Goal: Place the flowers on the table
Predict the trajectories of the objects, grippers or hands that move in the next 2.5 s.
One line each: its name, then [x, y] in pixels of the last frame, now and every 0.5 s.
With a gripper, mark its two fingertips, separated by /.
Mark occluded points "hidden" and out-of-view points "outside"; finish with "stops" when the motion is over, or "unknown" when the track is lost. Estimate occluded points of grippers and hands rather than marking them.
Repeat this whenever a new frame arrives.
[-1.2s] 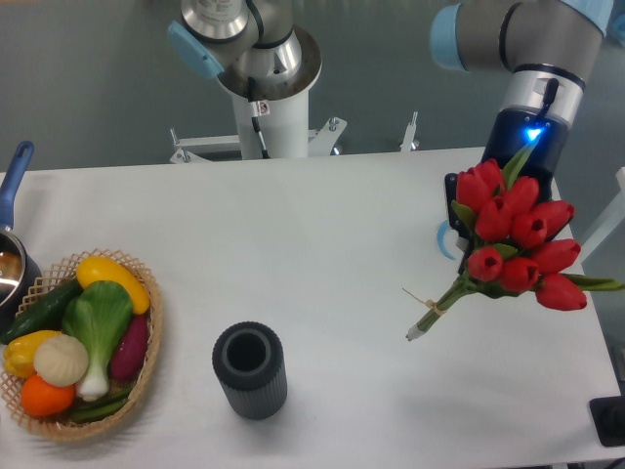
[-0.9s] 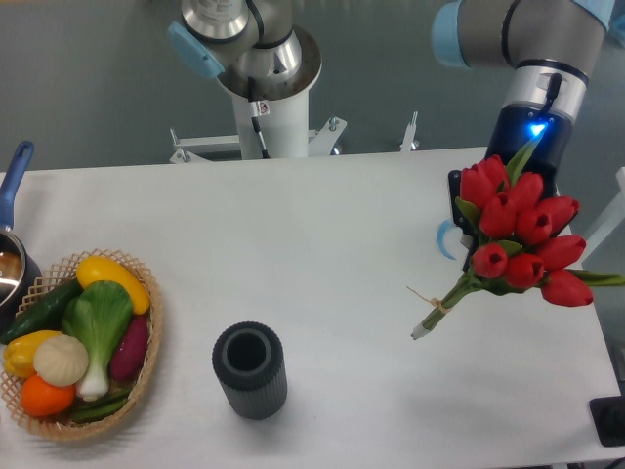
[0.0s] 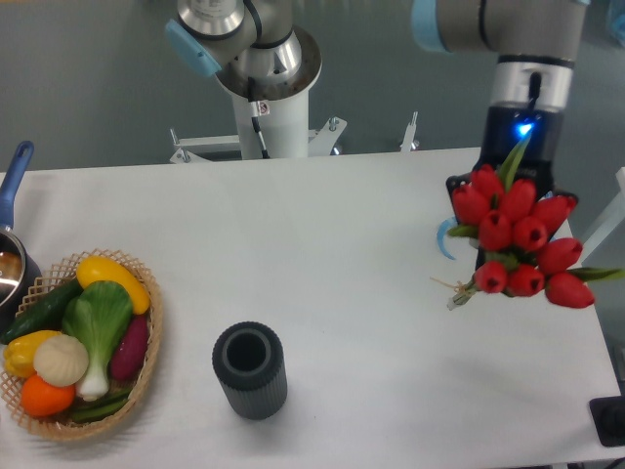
red tulip bouquet: [517, 239] [448, 303] [432, 321] [427, 339] [421, 352] [419, 360]
gripper: [516, 269]/[482, 264] [461, 306]/[435, 299] [460, 308]/[439, 298] [449, 326]/[431, 315] [441, 339]/[421, 325] [462, 342]/[415, 313]

